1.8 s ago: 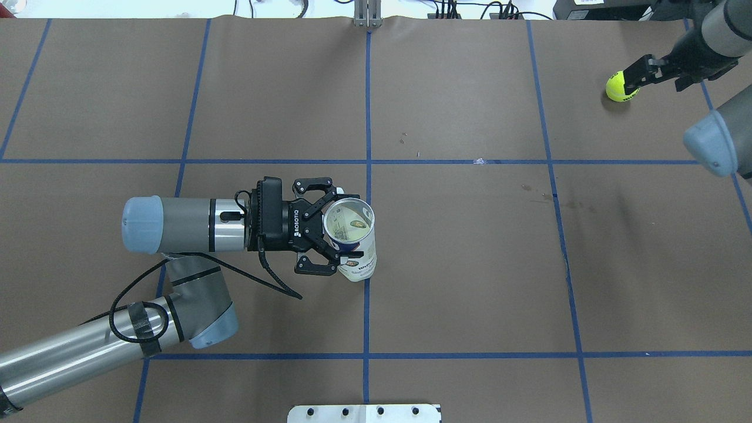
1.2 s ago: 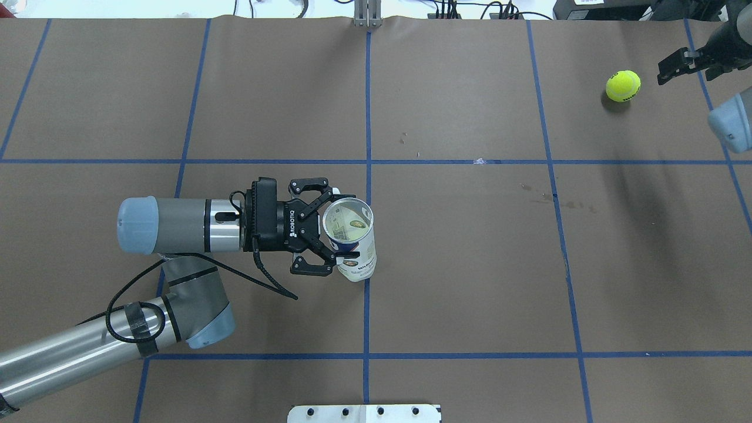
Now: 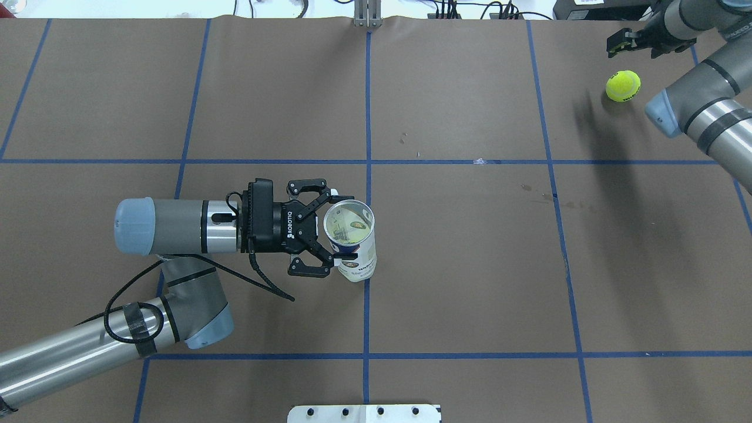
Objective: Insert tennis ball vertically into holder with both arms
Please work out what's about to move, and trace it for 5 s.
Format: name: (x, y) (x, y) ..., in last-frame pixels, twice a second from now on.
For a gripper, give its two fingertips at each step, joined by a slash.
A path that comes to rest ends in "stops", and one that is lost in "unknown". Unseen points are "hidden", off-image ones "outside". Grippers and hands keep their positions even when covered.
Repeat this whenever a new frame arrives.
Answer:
yellow tennis ball: (623, 86) (623, 86) (623, 86) (608, 80) (578, 70) (548, 59) (505, 71) (443, 134) (381, 198) (358, 217) (355, 225)
robot's right gripper: (607, 57)/(646, 57) (606, 74)/(644, 75) (602, 80)/(639, 81) (604, 85)/(631, 85) (605, 58)/(632, 59) (561, 33)/(587, 44) (482, 66)/(511, 86) (410, 141)/(443, 163) (359, 190)/(395, 211) (347, 196)/(383, 217) (339, 187)/(392, 217)

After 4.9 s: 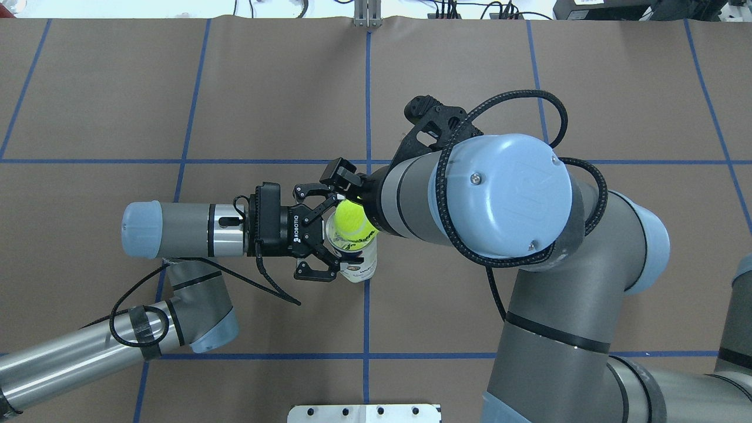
yellow tennis ball: (355, 220) (354, 239) stops
robot's left gripper: (360, 206)/(363, 258) (360, 206)/(364, 258) (359, 207)/(362, 259) (358, 207)/(361, 259) (364, 205)/(367, 259) (375, 199)/(378, 260) (366, 173)/(373, 232) (294, 101)/(312, 144) (159, 55)/(181, 81) (80, 58)/(105, 70) (41, 79)/(72, 84)
robot's right gripper: (340, 188)/(390, 217) (340, 187)/(393, 216) (394, 158)/(448, 181) (511, 100)/(567, 110) (602, 71)/(657, 72) (632, 69)/(686, 66) (695, 72)/(741, 67) outside outside outside outside

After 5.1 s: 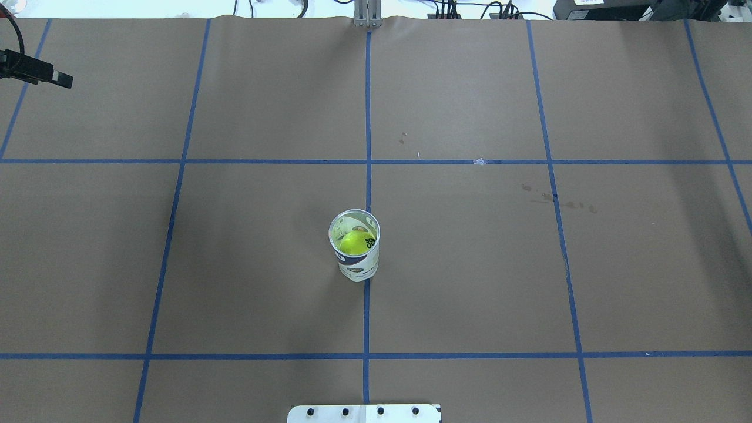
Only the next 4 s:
robot's left gripper: (31, 77)/(64, 81) outside outside outside outside outside outside outside outside

